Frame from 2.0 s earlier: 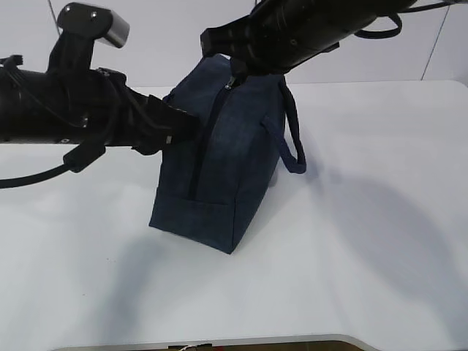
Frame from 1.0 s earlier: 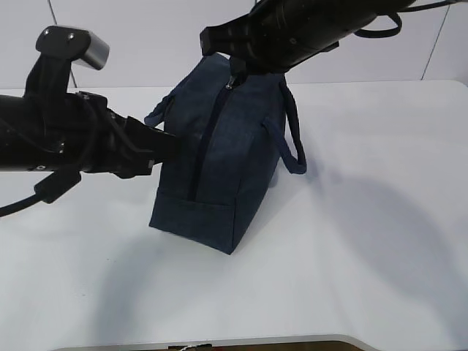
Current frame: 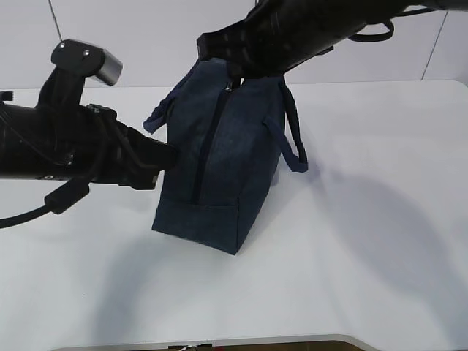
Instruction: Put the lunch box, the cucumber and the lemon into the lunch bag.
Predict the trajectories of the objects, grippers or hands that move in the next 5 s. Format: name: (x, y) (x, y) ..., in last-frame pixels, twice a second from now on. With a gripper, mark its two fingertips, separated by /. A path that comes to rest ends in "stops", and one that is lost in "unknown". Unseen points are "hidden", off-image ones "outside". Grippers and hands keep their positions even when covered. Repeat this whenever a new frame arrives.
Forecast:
navy blue lunch bag: (220, 152) (219, 155) (216, 156) (215, 158) (213, 160) (208, 161) (207, 161) stops
robot's left gripper: (175, 153)/(175, 153) (172, 170)/(172, 170) (171, 167)/(171, 167) (173, 169)/(174, 169) (156, 160)/(159, 162) (138, 144)/(163, 157) (111, 178)/(126, 190) (32, 160)/(56, 162) (65, 107)/(92, 102) (138, 105)/(161, 99) (158, 96)/(180, 89)
robot's right gripper: (235, 70)/(235, 70) (247, 51)/(248, 51) (239, 42)/(239, 42) (239, 45)/(239, 45) (240, 48)/(241, 48) (240, 49)/(240, 49) (241, 50)/(241, 50) (239, 52)/(239, 52) (240, 55)/(240, 55) stops

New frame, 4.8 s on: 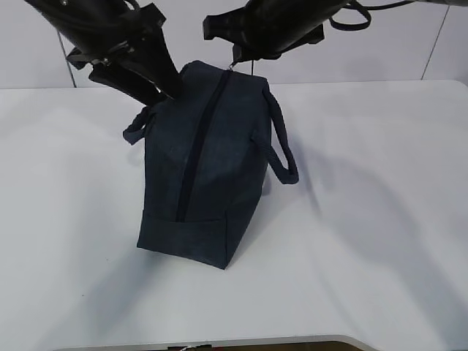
navy blue lunch bag: (204, 163) (204, 163) (203, 163) (200, 162) (199, 164) (198, 166) (197, 168) (194, 169) (194, 169) stops
robot's left gripper: (156, 97)/(179, 90) (163, 94)/(184, 86) (171, 102)/(182, 99) (176, 100)/(177, 100) (184, 106)/(184, 106) (176, 102)/(177, 102) (172, 106)/(172, 106) (168, 107)/(169, 107) (168, 107)/(169, 107) (166, 83)/(184, 82) (179, 79)/(198, 77)
robot's right gripper: (239, 56)/(240, 56) (239, 56)/(240, 56) (240, 56)/(241, 56) (237, 46)/(237, 46) (245, 57)/(245, 57) (246, 75)/(246, 75) (245, 87)/(245, 87) (242, 80)/(242, 80) (246, 92)/(246, 92) (242, 85)/(242, 85) (242, 85)/(242, 85)

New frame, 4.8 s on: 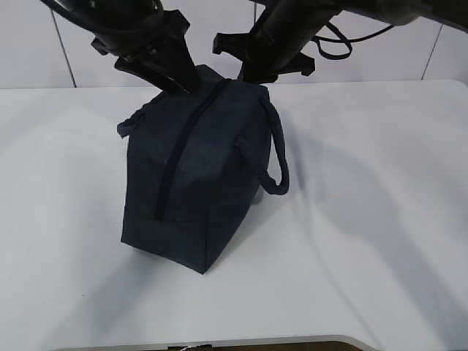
navy blue lunch bag: (195, 167) (192, 165) (189, 163) (188, 163) (187, 163) (185, 165) stops
robot's left gripper: (177, 85)/(196, 83) (173, 81)/(198, 78) (168, 58)/(195, 55) (174, 75)/(200, 72) (186, 84)/(199, 82) (191, 88)/(191, 88) (188, 92)/(188, 92) (187, 93)/(188, 93) (188, 94)/(188, 94) (185, 95)/(190, 94) (157, 64)/(178, 61)
robot's right gripper: (242, 85)/(242, 85) (243, 85)/(243, 85) (243, 85)/(243, 85) (243, 85)/(243, 85) (242, 85)/(243, 85) (242, 88)/(242, 89) (241, 102)/(241, 102) (239, 104)/(240, 104) (229, 76)/(246, 79) (250, 52)/(270, 52) (259, 19)/(279, 17)

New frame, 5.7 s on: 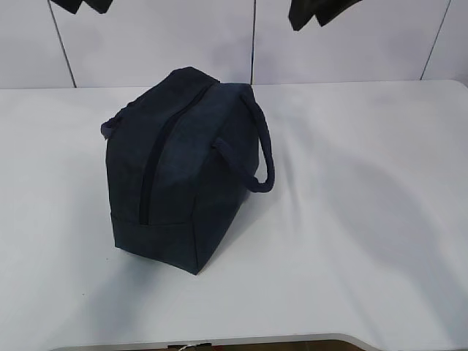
robot's left gripper: (78, 1)/(104, 0) outside outside stops
robot's right gripper: (294, 23)/(317, 19) outside outside outside stops

